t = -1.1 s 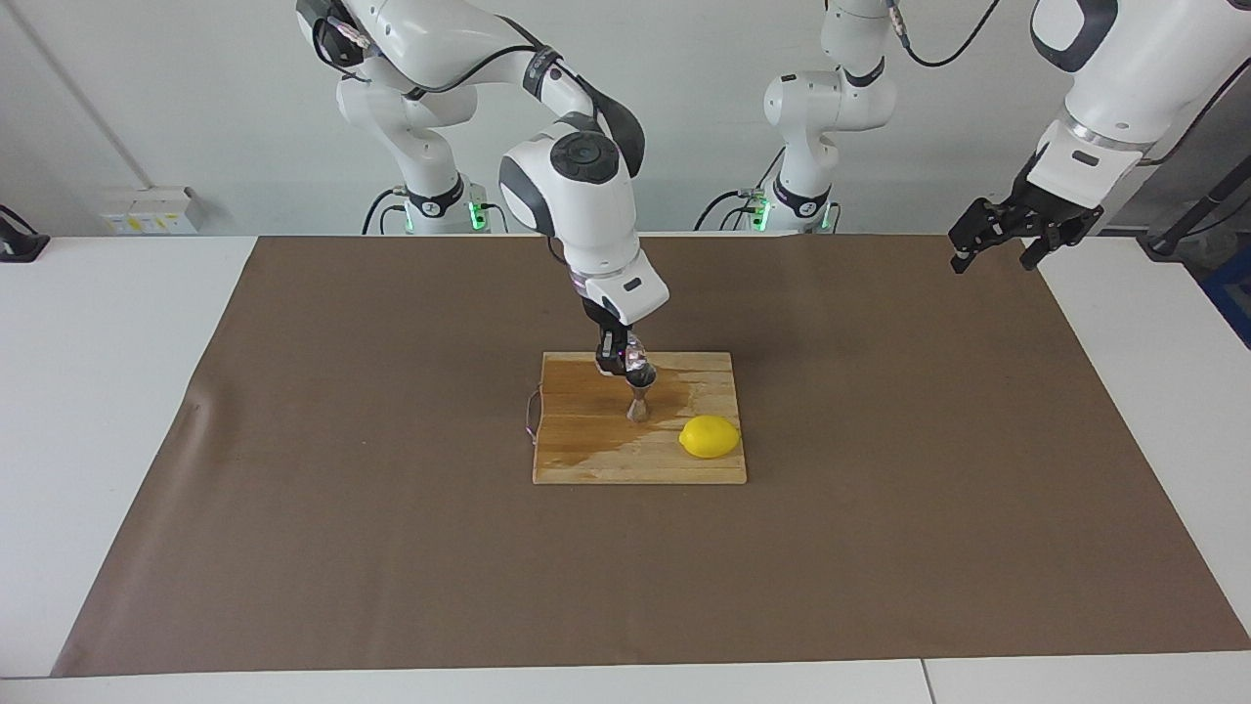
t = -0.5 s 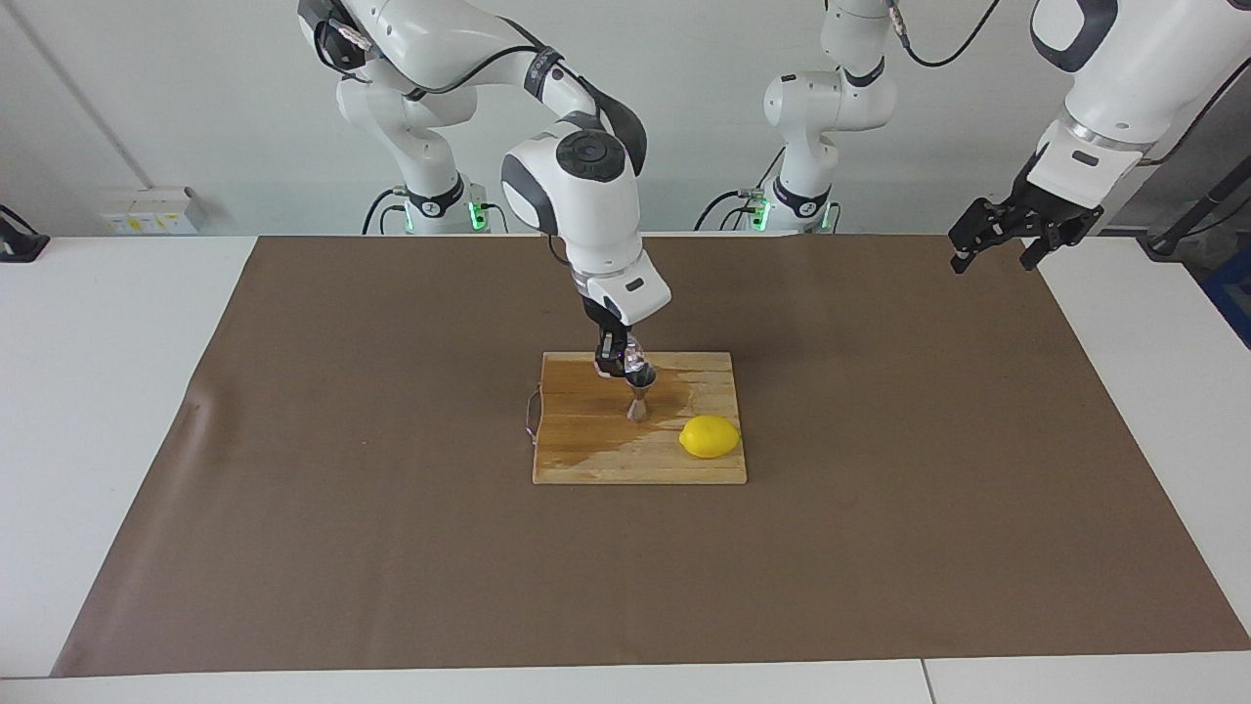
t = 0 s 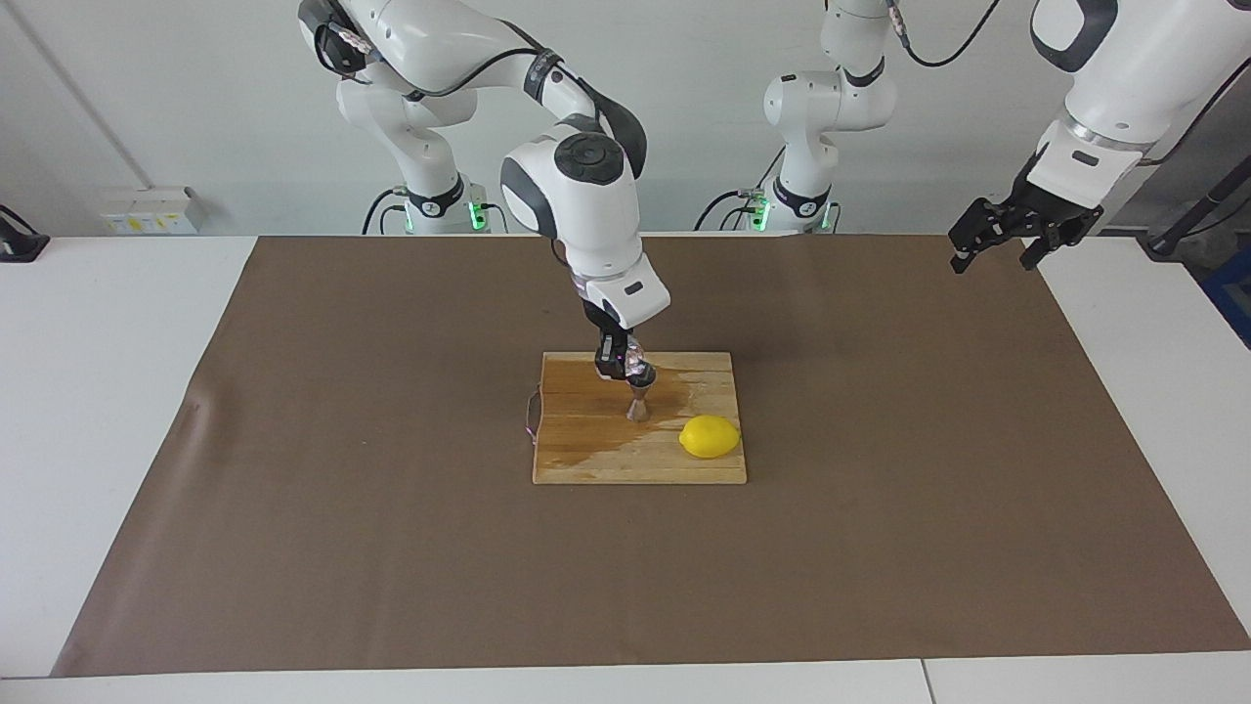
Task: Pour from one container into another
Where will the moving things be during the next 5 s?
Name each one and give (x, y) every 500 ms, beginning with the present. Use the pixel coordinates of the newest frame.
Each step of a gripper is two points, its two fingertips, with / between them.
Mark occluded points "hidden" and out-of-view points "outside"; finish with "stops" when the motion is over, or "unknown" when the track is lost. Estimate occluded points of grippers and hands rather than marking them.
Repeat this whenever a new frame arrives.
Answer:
small clear glass: (635, 360) (638, 352) (607, 328) (500, 363) (460, 380) (408, 397) (362, 393) (342, 398) (329, 399) (323, 402) (323, 412)
robot's right gripper: (620, 378)/(626, 353) (629, 372)/(636, 346) (601, 353)/(607, 324) (494, 390)/(502, 361) (454, 405)/(465, 375) (408, 420)/(418, 391) (364, 412)/(371, 386) (344, 416)/(350, 392) (333, 415)/(338, 393) (324, 415)/(330, 393) (325, 425)/(332, 403)

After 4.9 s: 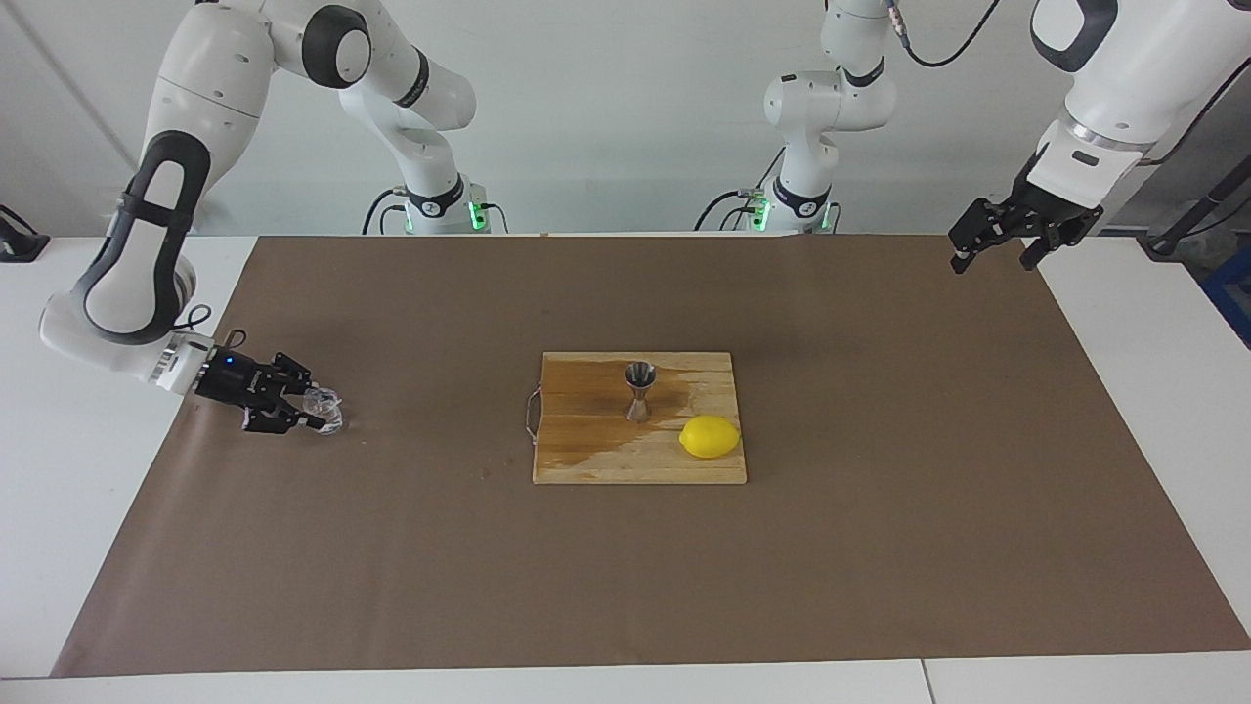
robot's right gripper: (324, 424)/(331, 402) (314, 437)/(329, 395) (297, 441)/(319, 392) (283, 434)/(316, 375) (253, 437)/(312, 387) (253, 389)/(330, 379) (219, 321)/(293, 334) (185, 254)/(251, 268) (193, 248)/(263, 256) (243, 250)/(316, 257) (230, 251)/(305, 254)

